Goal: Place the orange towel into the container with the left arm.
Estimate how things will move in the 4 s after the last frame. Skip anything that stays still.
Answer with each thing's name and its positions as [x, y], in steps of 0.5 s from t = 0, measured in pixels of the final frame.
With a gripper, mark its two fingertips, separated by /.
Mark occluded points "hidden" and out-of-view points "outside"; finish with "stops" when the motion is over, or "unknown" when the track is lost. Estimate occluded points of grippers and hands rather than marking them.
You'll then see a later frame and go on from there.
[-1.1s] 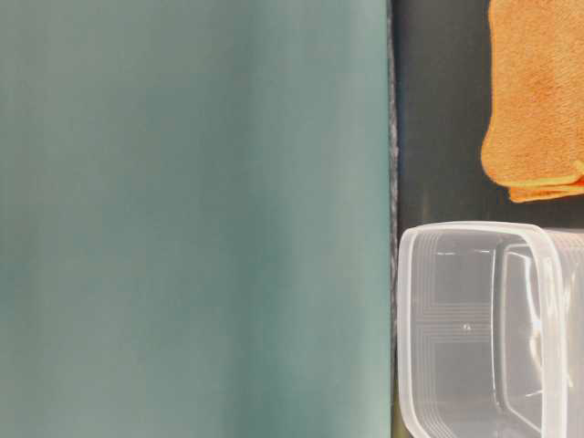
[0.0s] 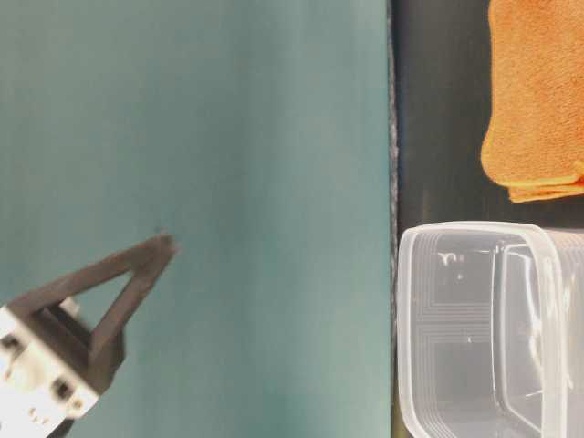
orange towel: [540, 96] [540, 96] [540, 96] [463, 97] [384, 99] [323, 140] [349, 327] [419, 338] [527, 333]
black robot gripper: [168, 237]/[173, 245] [299, 111]/[301, 122] [517, 66]/[520, 78] [434, 73]/[436, 84] [346, 81]/[349, 91] [280, 132]/[282, 142] [317, 347]/[319, 356] [371, 364]/[381, 379] [386, 368]/[427, 413]

